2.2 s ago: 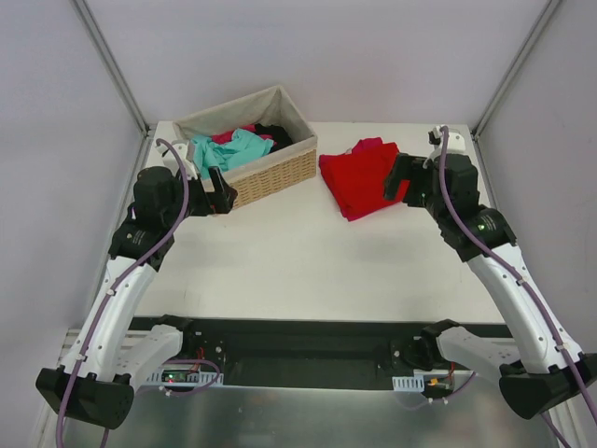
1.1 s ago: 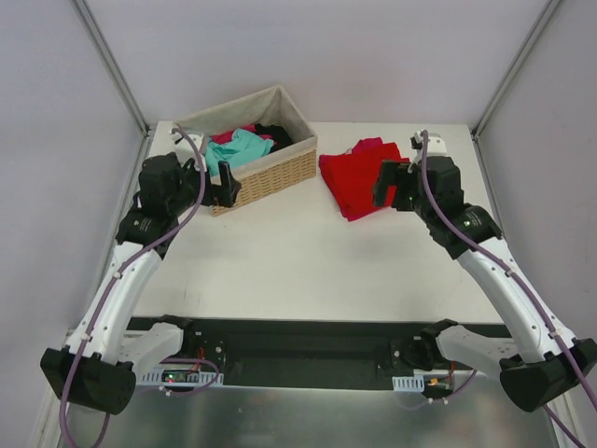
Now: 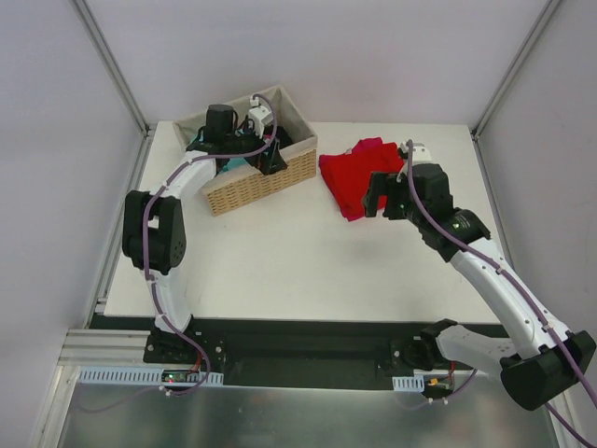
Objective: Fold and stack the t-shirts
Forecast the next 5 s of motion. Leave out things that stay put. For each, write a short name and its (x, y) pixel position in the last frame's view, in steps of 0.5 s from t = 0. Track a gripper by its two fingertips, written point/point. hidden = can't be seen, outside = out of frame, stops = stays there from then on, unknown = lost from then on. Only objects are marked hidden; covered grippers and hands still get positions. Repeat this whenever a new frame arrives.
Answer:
wicker basket with cloth liner: (247, 152) (234, 151) (220, 150) (152, 167) (147, 163) (145, 157) stops
teal t-shirt: (230, 153) (217, 155) (203, 157) (155, 173) (150, 169) (146, 163) stops
crumpled pink t-shirt: hidden hidden (202, 147) (148, 167) (145, 164) (143, 159) (143, 157) hidden hidden (143, 157) (143, 157)
black t-shirt: (272, 137) hidden hidden (150, 153) (154, 147) (158, 139) (160, 135) hidden hidden (160, 135) (160, 135)
robot's left gripper: (271, 148)/(288, 164) (272, 148)/(273, 149) (260, 147)/(262, 148) (182, 140)/(185, 139) (188, 131)/(190, 131) (191, 128)/(194, 128) (186, 127)/(195, 127) (167, 117)/(194, 116) (192, 117)/(227, 120) (207, 189)/(239, 188) (205, 193)/(238, 192)
robot's right gripper: (363, 200)/(396, 198) (364, 203)/(397, 201) (363, 203)/(396, 201) (360, 203)/(391, 201) (358, 204)/(390, 202) (355, 206)/(386, 204) (354, 206)/(386, 204) (351, 208)/(383, 205) (348, 204)/(380, 200) (347, 178)/(376, 177) (349, 184)/(376, 185)

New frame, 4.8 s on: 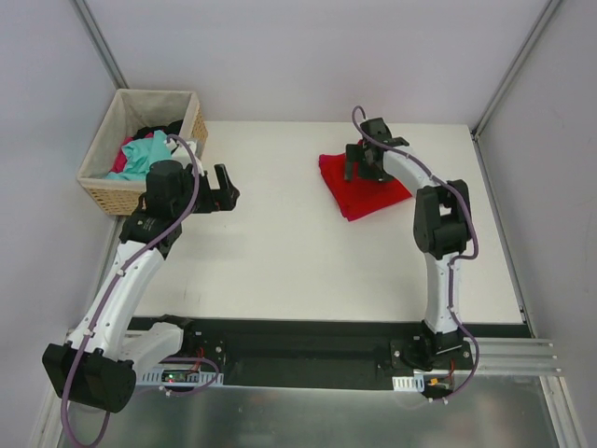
folded red t-shirt stack: (365, 179) (379, 172) (392, 166) (407, 158) (419, 156) (419, 156) (419, 156) (419, 156) (419, 156) (418, 155) (413, 151)
robot's left gripper: (205, 192)/(238, 191) (205, 193)/(238, 192) (201, 190)/(235, 189) (200, 191)/(234, 191) (198, 190)/(232, 190) (195, 188)/(230, 189) (218, 191)/(249, 192) (243, 195)/(270, 196) (243, 194)/(270, 195) (242, 194)/(270, 194) (243, 189)/(271, 189)
robot's right gripper: (351, 180)/(378, 181) (354, 179)/(380, 185) (379, 162)/(402, 176) (404, 146)/(422, 164) (409, 136)/(430, 152) (370, 117)/(396, 128) (371, 138)/(396, 148) (374, 137)/(400, 147) (376, 151)/(400, 161) (373, 152)/(396, 163) (365, 133)/(383, 149)

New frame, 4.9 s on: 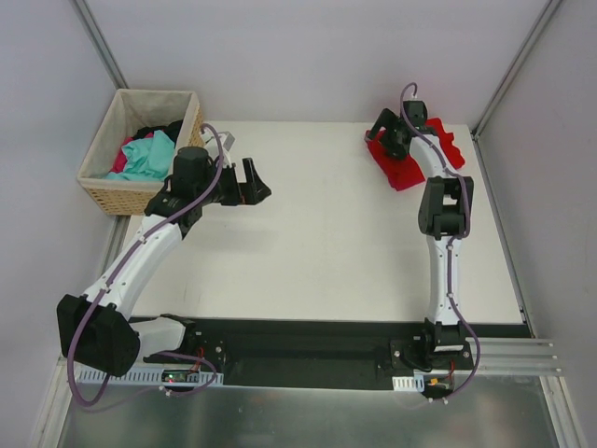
folded red t-shirt stack: (414, 152) (409, 148) (409, 150) (409, 150) (432, 148) (453, 148) stops
robot's left gripper: (243, 190)/(271, 190) (241, 188)/(269, 189) (238, 185)/(266, 188) (237, 187)/(266, 189) (241, 188)/(269, 189) (243, 185)/(271, 185) (220, 172)/(252, 173) (151, 145)/(186, 135) (134, 147)/(164, 136) (138, 163)/(165, 153) (151, 159)/(152, 159)
robot's right gripper: (366, 140)/(386, 154) (366, 125)/(382, 142) (374, 110)/(393, 125) (369, 134)/(386, 150) (392, 130)/(407, 149) (417, 126)/(430, 146) (398, 111)/(418, 127) (342, 128)/(372, 131) (334, 215)/(364, 210) (341, 218)/(372, 211) (338, 221)/(369, 215)

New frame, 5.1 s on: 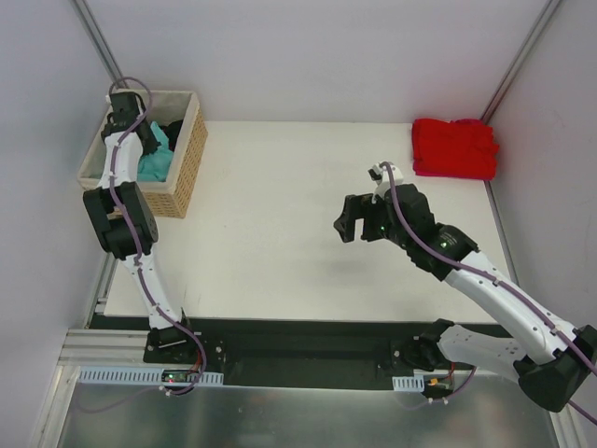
teal t-shirt: (146, 156) (172, 121) (308, 178) (314, 255) (315, 288) (315, 288) (315, 288) (315, 288) (321, 288) (328, 288) (331, 288)
robot's left gripper: (150, 150)/(151, 150) (182, 92)/(183, 91) (291, 147)/(292, 147) (302, 234)/(326, 248) (291, 195)/(318, 209) (281, 247)/(306, 257) (271, 289)/(296, 296) (280, 289)/(304, 296) (296, 302)/(320, 312) (316, 290)/(340, 304) (309, 241)/(327, 264)
robot's right gripper: (336, 223)/(366, 217) (332, 233)/(362, 225) (345, 230)/(377, 224) (365, 230)/(399, 226) (356, 243)/(389, 238) (354, 275)/(386, 270) (352, 278)/(382, 274) (333, 252)/(364, 247) (304, 247)/(335, 238) (323, 243)/(356, 234) (320, 231)/(356, 224)

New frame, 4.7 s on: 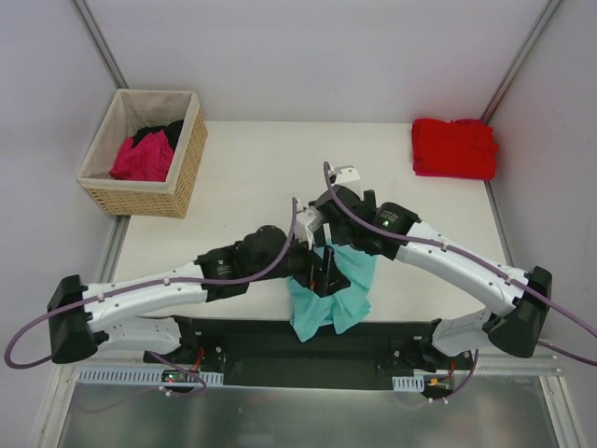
teal t-shirt: (331, 288) (331, 288) (331, 288) (331, 288) (330, 288) (323, 274) (315, 258) (311, 247) (320, 257) (327, 265) (327, 265)
robot's left gripper: (327, 264)/(350, 283) (263, 239)/(284, 259) (204, 246)/(238, 249) (210, 248)/(246, 250) (222, 244)/(257, 246) (223, 211)/(257, 208) (220, 205)/(253, 201) (225, 206)/(257, 202) (234, 211)/(265, 209) (253, 218)/(283, 218) (221, 258)/(253, 252)
robot's right gripper: (322, 232)/(357, 224) (315, 236)/(350, 228) (290, 271)/(322, 258) (303, 285)/(332, 273) (311, 279)/(313, 279) (313, 243)/(313, 242) (292, 169)/(292, 169) (399, 241)/(399, 241) (384, 242)/(413, 241) (370, 225)/(406, 224) (367, 236)/(402, 233)

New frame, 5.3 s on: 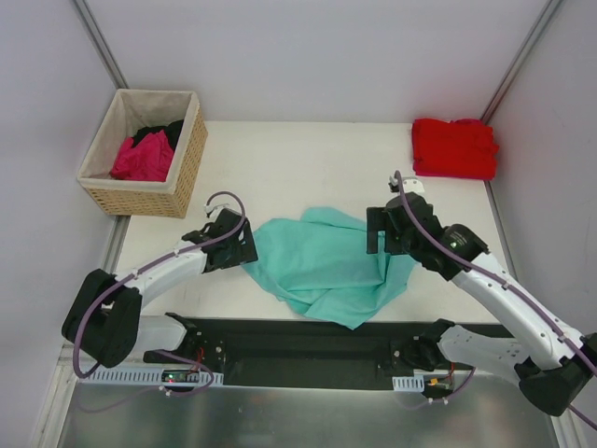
teal t-shirt: (327, 265) (327, 265) (327, 264) (325, 257) (325, 256) (324, 255) (323, 255) (320, 252) stops
robot's left gripper: (219, 263)/(250, 257) (226, 255)/(239, 251) (234, 247)/(235, 247) (239, 202)/(240, 201) (240, 204)/(240, 204) (239, 202)/(240, 202) (238, 202)/(239, 202) (234, 197)/(235, 197) stops
robot's right gripper: (370, 239)/(406, 237) (376, 241)/(413, 239) (351, 265)/(384, 254) (323, 303)/(350, 280) (266, 334)/(288, 304) (252, 322)/(272, 295) (231, 311)/(249, 285) (240, 293)/(259, 271) (236, 292)/(254, 270) (239, 282)/(257, 259) (242, 277)/(259, 258)

